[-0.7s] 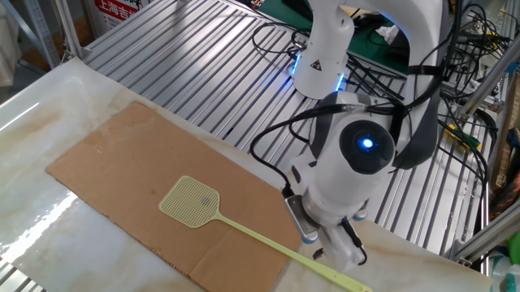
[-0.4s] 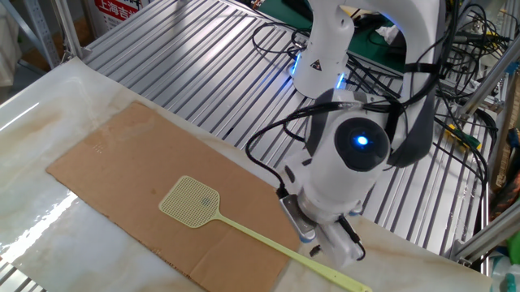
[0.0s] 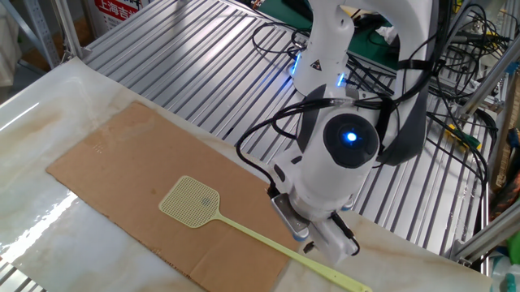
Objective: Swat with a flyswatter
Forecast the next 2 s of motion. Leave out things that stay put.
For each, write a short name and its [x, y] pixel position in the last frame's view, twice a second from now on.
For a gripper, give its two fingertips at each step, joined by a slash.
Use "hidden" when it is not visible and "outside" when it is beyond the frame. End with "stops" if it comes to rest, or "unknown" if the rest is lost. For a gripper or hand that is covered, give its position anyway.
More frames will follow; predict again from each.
gripper: [281, 214]/[305, 247] [274, 212]/[300, 245] [265, 211]/[293, 242] [255, 211]/[283, 239] [250, 210]/[279, 238]

